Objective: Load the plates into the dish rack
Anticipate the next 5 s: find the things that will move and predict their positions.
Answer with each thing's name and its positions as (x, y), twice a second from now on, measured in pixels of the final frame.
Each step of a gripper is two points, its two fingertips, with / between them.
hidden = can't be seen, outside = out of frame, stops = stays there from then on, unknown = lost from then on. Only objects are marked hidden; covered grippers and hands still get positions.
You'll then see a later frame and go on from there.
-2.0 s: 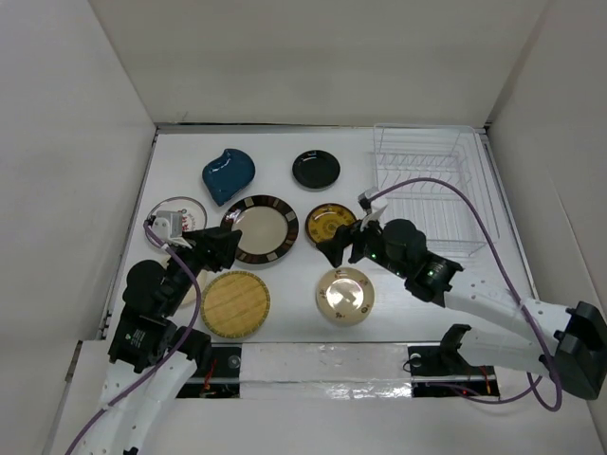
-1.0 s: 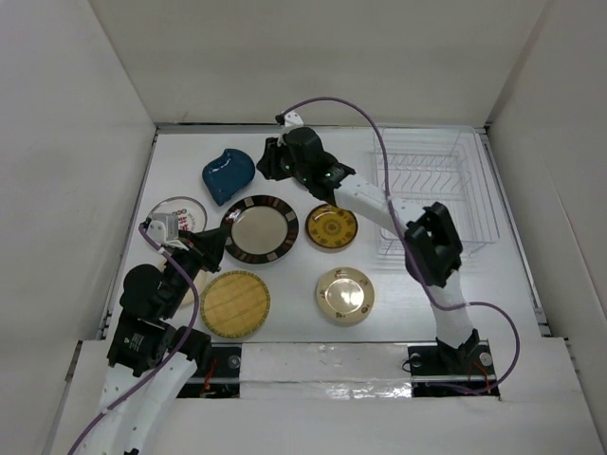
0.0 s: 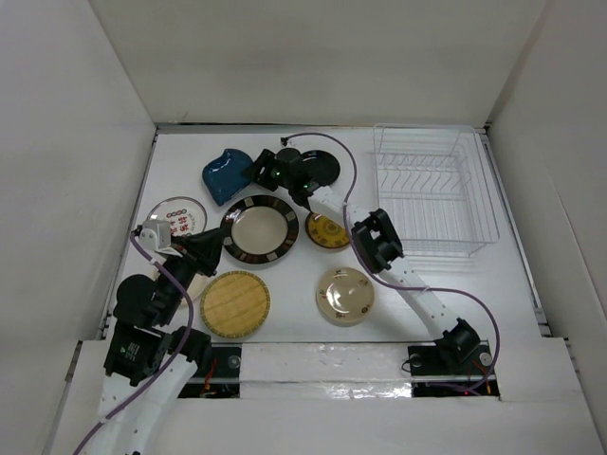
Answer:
blue leaf-shaped plate: (228, 174) (227, 174) (226, 173) (223, 154) (364, 101) (469, 115) (483, 128) (471, 135) (470, 137) (469, 142) (465, 152)
left gripper: (225, 228)/(214, 274) (221, 231)/(211, 277) (221, 231)/(211, 277) (221, 231)/(211, 277) (219, 236)/(208, 284) (216, 242)/(203, 293) stops
right gripper: (254, 159)/(245, 174) (250, 171)/(245, 178) (250, 172)/(247, 177) (249, 152)/(246, 155) (389, 106)/(386, 112) (479, 114)/(482, 117) (483, 124)/(488, 125) (469, 128)/(474, 128) (470, 130)/(476, 129) (470, 135)/(475, 134) (464, 142)/(470, 141)

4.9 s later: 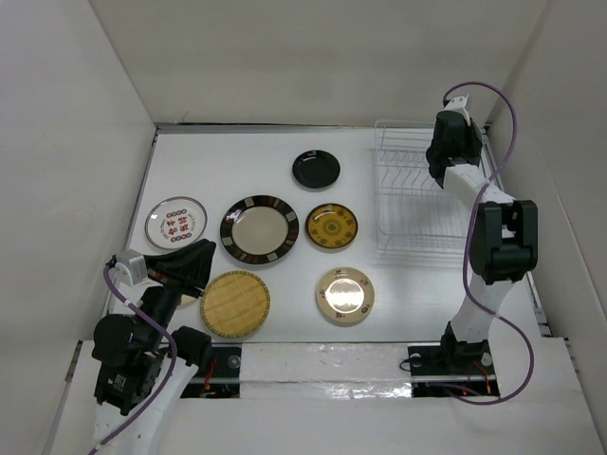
blue leaf-shaped plate: (467, 151) (456, 163) (456, 166) (456, 166) (456, 166) (456, 166) (456, 166) (456, 166) hidden (456, 166) (456, 166)
woven bamboo plate: (235, 303) (235, 303) (235, 303) (235, 303) (235, 303) (235, 303) (235, 302) (337, 152) hidden (454, 142) (448, 157)
left gripper: (215, 243)/(202, 294) (215, 243)/(202, 294) (216, 242)/(203, 293) (217, 232)/(209, 279) (221, 227)/(214, 269) (219, 228)/(212, 271) (219, 229)/(211, 273) (215, 235)/(206, 282) (212, 239)/(202, 290) stops
right gripper: (466, 141)/(471, 140) (455, 147)/(461, 146) (451, 116)/(483, 108) (336, 149)/(341, 167) (287, 256)/(281, 277) (273, 278)/(266, 290) (264, 291)/(261, 295) (359, 166)/(362, 171) (439, 146)/(445, 147) (453, 138)/(459, 137) (444, 152)/(451, 151)

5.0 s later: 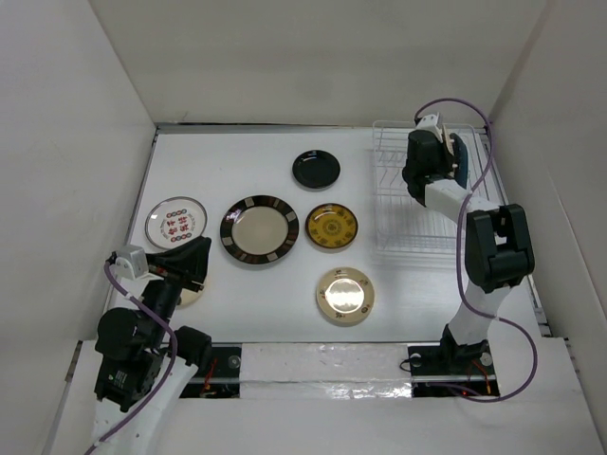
cream floral plate: (345, 296) (345, 296) (345, 296) (345, 296) (341, 276) hidden (435, 141) (432, 150) (429, 156) (448, 159) (446, 165)
left gripper: (211, 239)/(202, 289) (213, 237)/(204, 285) (217, 233)/(210, 279) (220, 232)/(213, 277) (222, 232)/(213, 277) (220, 235)/(211, 281) (218, 238)/(208, 285) (218, 239)/(208, 288) (218, 241)/(207, 290) (216, 244)/(204, 295) (215, 245)/(203, 296)
right gripper: (444, 152)/(451, 151) (444, 148)/(471, 145) (386, 205)/(389, 228) (365, 271)/(370, 281) (363, 271)/(366, 275) (411, 163)/(416, 164) (439, 135)/(443, 132) (432, 138)/(435, 135) (430, 146)/(434, 142) (449, 145)/(453, 141) (446, 158)/(449, 155)

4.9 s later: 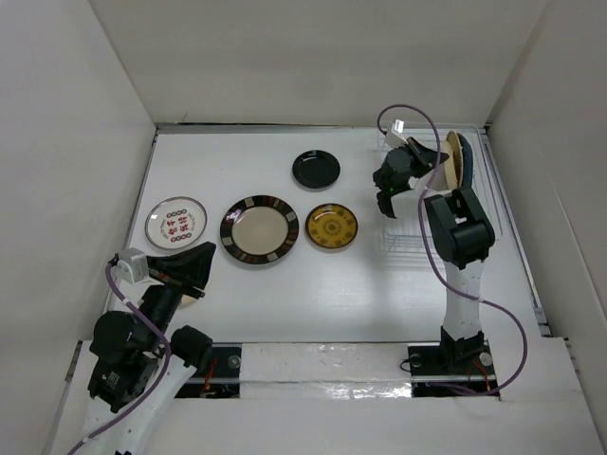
large plate with dark striped rim: (259, 229) (259, 229) (259, 229) (259, 229) (259, 229) (259, 229) (258, 230) (249, 239) (246, 243) (260, 214) (342, 135)
left gripper: (215, 245)/(203, 296) (215, 245)/(203, 296) (215, 245)/(203, 296) (216, 243)/(205, 293) (218, 239)/(208, 287) (221, 235)/(213, 280) stops
right gripper: (446, 159)/(449, 155) (449, 152)/(452, 149) (450, 151)/(456, 148) (436, 132)/(455, 127) (344, 120)/(347, 147) (278, 178)/(286, 208) (283, 185)/(288, 212) (275, 204)/(275, 218) (272, 214)/(269, 220) (291, 190)/(289, 196) (383, 129)/(382, 135)

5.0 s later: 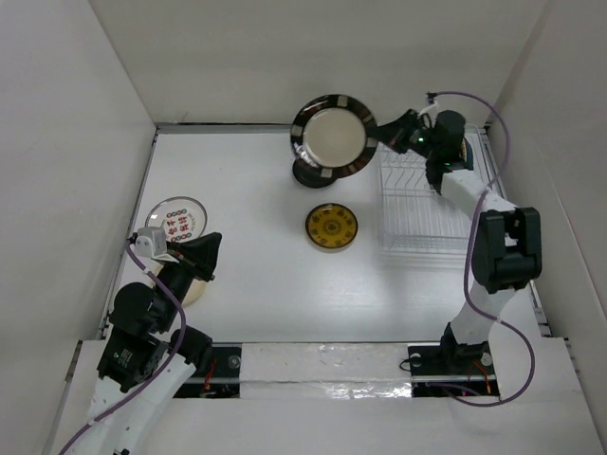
large plate with dark striped rim: (334, 136) (429, 118) (467, 134) (443, 143) (440, 150) stops
small black plate: (316, 169) (316, 169) (316, 169) (316, 169) (316, 169) (316, 169) (316, 169) (316, 169) (316, 169) (313, 168) (302, 167)
right gripper: (376, 130)/(375, 136) (462, 121)/(464, 126) (482, 129)/(486, 132) (442, 113)/(448, 115) (435, 117)/(442, 118) (431, 118)/(455, 119) (397, 115)/(426, 128) (342, 132)/(343, 156) (328, 159)/(333, 175) (331, 167)/(333, 175) (323, 169)/(324, 175)

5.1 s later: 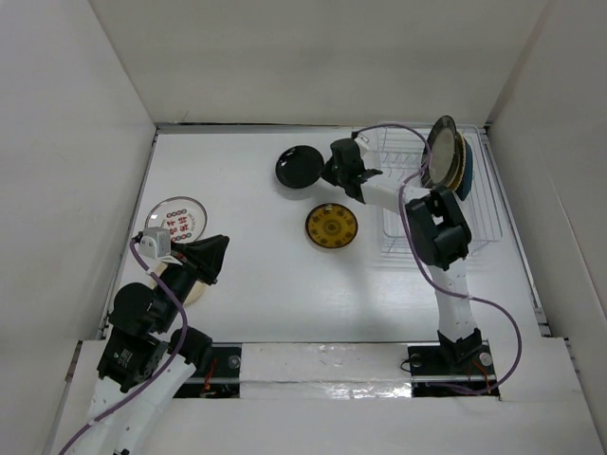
small black plate: (300, 167) (399, 101) (426, 144) (421, 157) (425, 165) stops
yellow patterned plate: (331, 226) (331, 226) (331, 226) (331, 226) (331, 226) (331, 226) (331, 226) (324, 224) (306, 221) (366, 131) (450, 125)
right gripper: (322, 170)/(322, 175) (410, 109)/(414, 114) (429, 134)/(434, 131) (424, 150)/(430, 147) (415, 121)/(437, 113) (329, 170)/(347, 191) (321, 188)/(335, 210) (326, 200)/(333, 209) (318, 197)/(323, 202) (387, 124)/(389, 129) (450, 118)/(455, 116)

